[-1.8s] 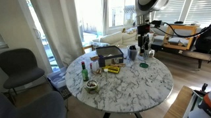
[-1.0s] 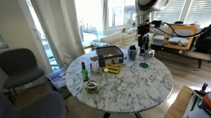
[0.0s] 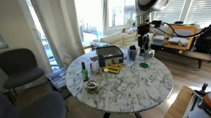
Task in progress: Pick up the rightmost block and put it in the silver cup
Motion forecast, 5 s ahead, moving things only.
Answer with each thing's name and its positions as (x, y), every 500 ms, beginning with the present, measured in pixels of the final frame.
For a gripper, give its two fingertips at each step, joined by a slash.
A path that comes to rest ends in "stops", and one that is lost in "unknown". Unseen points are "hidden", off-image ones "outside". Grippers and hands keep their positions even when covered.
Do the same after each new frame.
gripper: (147, 50)/(143, 53) (147, 50)/(143, 53) (147, 50)/(143, 53) (147, 50)/(143, 53) (147, 50)/(143, 53) (146, 50)/(143, 53) (140, 47)/(139, 51) (139, 50)/(140, 53) (130, 46)/(130, 51) (137, 54)/(135, 59) (138, 54)/(136, 59)

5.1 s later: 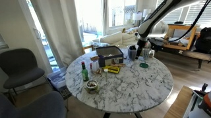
gripper: (137, 54)/(136, 59) (143, 54)/(144, 57) (143, 55)/(146, 58) (145, 53)/(148, 56) (141, 53)/(143, 56) (132, 54)/(133, 58) (128, 58)/(128, 62) (125, 59)/(125, 63) (125, 61)/(124, 65) (123, 62)/(122, 66) (122, 63)/(121, 65)

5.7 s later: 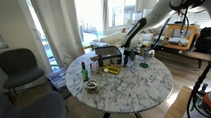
wooden block: (124, 66) (124, 66) (124, 66) (124, 66) (124, 66) (124, 66) (127, 63) (132, 58) (139, 50) (144, 42) (146, 39)
gripper: (125, 65)/(125, 66) (130, 58)/(130, 60) (129, 59)/(128, 63) (125, 60)/(125, 64) (126, 62)/(125, 65) (126, 64)/(125, 67) (125, 64)/(125, 66) (132, 57)/(132, 59) (140, 48)/(140, 50) (144, 41)/(143, 43) (151, 39)/(149, 40)

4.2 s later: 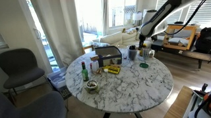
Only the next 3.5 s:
wooden block: (140, 49) (147, 38) (145, 40) (143, 43) (147, 44) (147, 46) (147, 50) (146, 53)
gripper: (139, 48)/(139, 50) (148, 37)/(147, 38) (147, 41)/(145, 42) (144, 42)/(142, 43) (149, 42)/(147, 43) (148, 44)/(146, 44) (149, 44)/(145, 45) (145, 41)/(139, 44)

